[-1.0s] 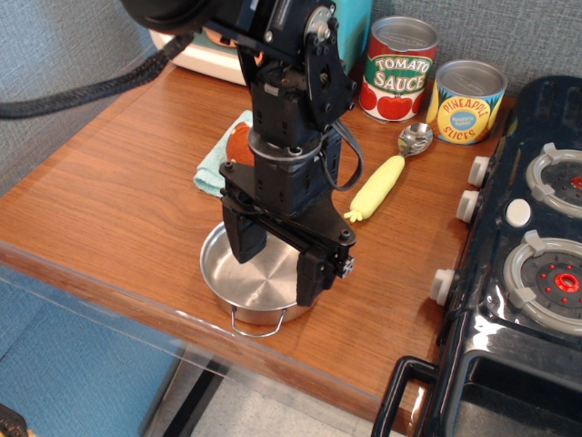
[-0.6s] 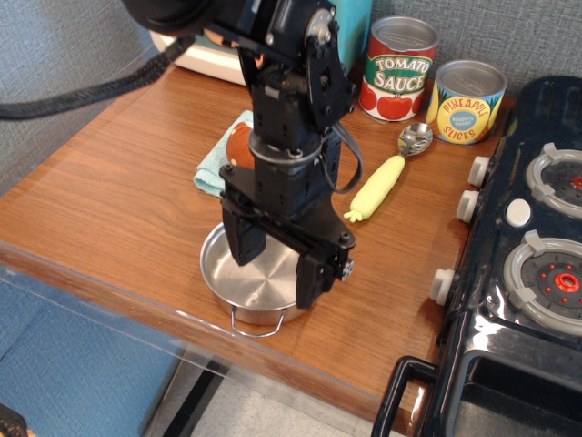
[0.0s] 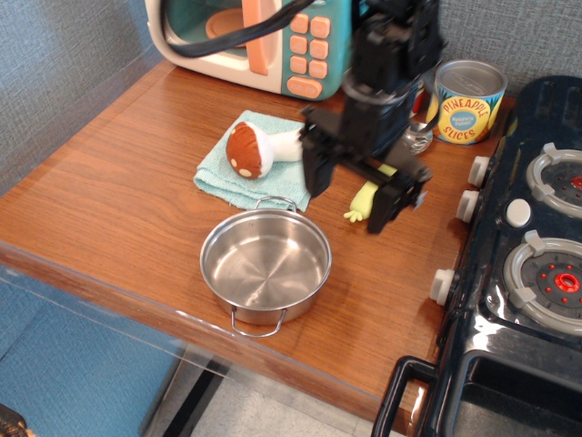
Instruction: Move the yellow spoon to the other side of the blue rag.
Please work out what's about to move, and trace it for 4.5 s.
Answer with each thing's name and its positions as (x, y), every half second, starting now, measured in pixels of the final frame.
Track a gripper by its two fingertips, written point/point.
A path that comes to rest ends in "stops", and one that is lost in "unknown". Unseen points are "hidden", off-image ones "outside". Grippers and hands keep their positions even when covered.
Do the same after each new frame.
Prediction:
yellow-handled spoon: (388, 174) (388, 174) (388, 174) (333, 153) (246, 117) (182, 125) (160, 141) (166, 133) stops
black robot gripper: (315, 194)/(375, 231) (344, 188)/(398, 217) (353, 195)/(395, 211) (301, 174)/(331, 188) (214, 137)/(242, 151) (149, 146)/(176, 159) (128, 159)/(152, 172) (131, 146)/(157, 160) (113, 125)/(154, 144) (96, 100)/(138, 120)

